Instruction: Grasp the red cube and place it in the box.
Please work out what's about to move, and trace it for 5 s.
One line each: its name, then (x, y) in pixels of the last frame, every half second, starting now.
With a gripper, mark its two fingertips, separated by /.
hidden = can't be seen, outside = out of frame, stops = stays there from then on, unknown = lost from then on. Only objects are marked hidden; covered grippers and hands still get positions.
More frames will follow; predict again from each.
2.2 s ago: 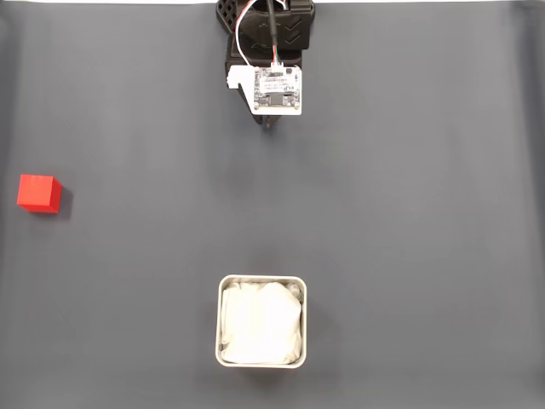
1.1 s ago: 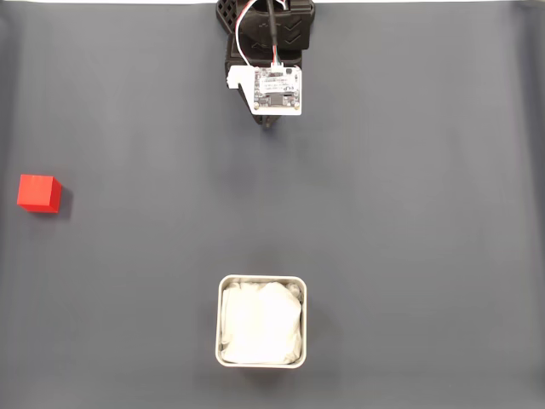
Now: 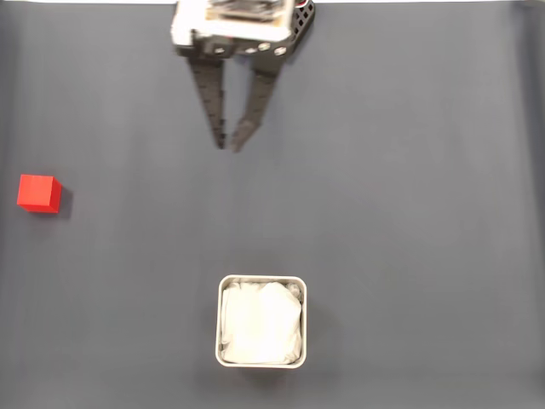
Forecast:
black robot gripper: (221, 147)/(236, 151) (138, 144)/(149, 151) (76, 141)/(88, 156) (48, 141)/(66, 168) (20, 141)/(44, 180) (23, 148)/(51, 190) (27, 155)/(58, 200) (30, 162)/(64, 209) (33, 167)/(67, 216) (34, 171)/(69, 222) (32, 178)/(70, 229)

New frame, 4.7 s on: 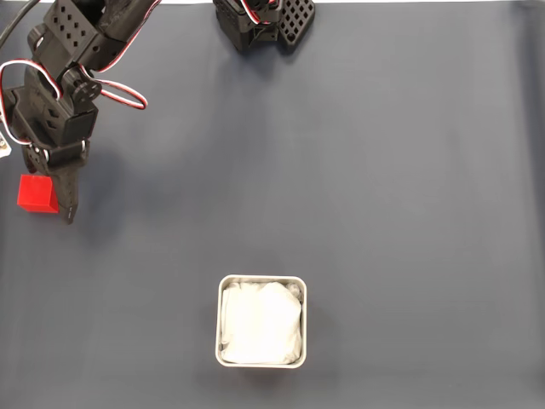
red cube: (39, 193) (40, 200) (41, 206) (42, 211) stops
black robot gripper: (33, 172)/(69, 223) (31, 182)/(70, 233) (28, 191)/(71, 243) (26, 200)/(71, 252) (23, 210)/(68, 261) (14, 204)/(57, 257) (3, 189)/(43, 244) (28, 184)/(70, 235) (24, 186)/(66, 237) (36, 193)/(79, 244) (36, 198)/(81, 250)

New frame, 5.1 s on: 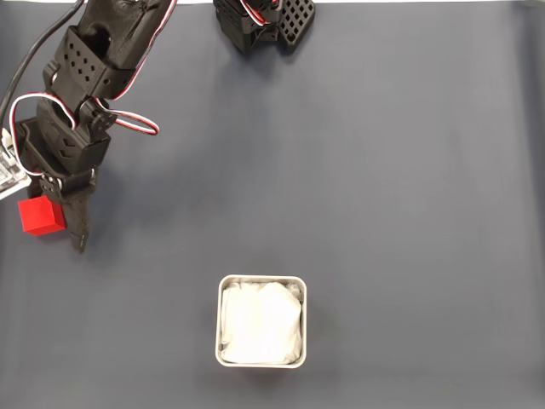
red cube: (42, 215) (42, 220) (42, 226) (42, 229) (39, 230) (48, 236) (66, 245) (84, 255) (116, 268) (158, 280) (185, 284)
black robot gripper: (36, 199)/(81, 251) (34, 205)/(79, 258) (35, 212)/(82, 266) (36, 214)/(70, 259) (35, 215)/(58, 252) (42, 223)/(67, 257) (56, 236)/(87, 267) (70, 249)/(107, 277) (96, 267)/(140, 291) (137, 281)/(183, 300) (163, 288)/(210, 301)

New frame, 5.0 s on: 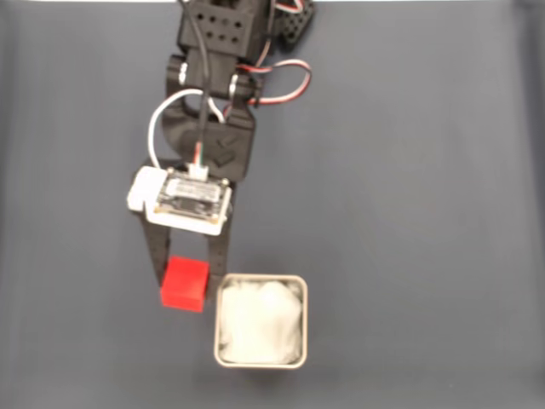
red cube: (185, 284) (218, 287) (246, 290) (255, 292) (261, 296) (260, 307) (257, 319) (254, 331) stops
black robot gripper: (163, 288)/(210, 301) (196, 293)/(243, 303) (223, 297)/(271, 304) (232, 299)/(278, 305) (238, 303)/(284, 308) (238, 312)/(290, 316) (238, 314)/(319, 309) (238, 316)/(347, 302) (238, 317)/(348, 303) (247, 292)/(336, 281) (270, 228)/(303, 224)

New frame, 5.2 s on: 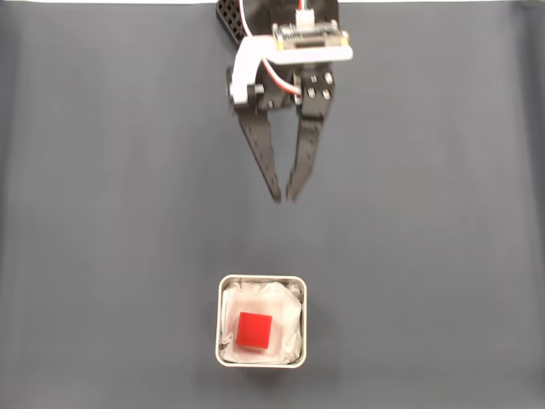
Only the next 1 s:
black robot gripper: (278, 202)/(290, 201) (271, 164)/(280, 164) (264, 125)/(270, 126)

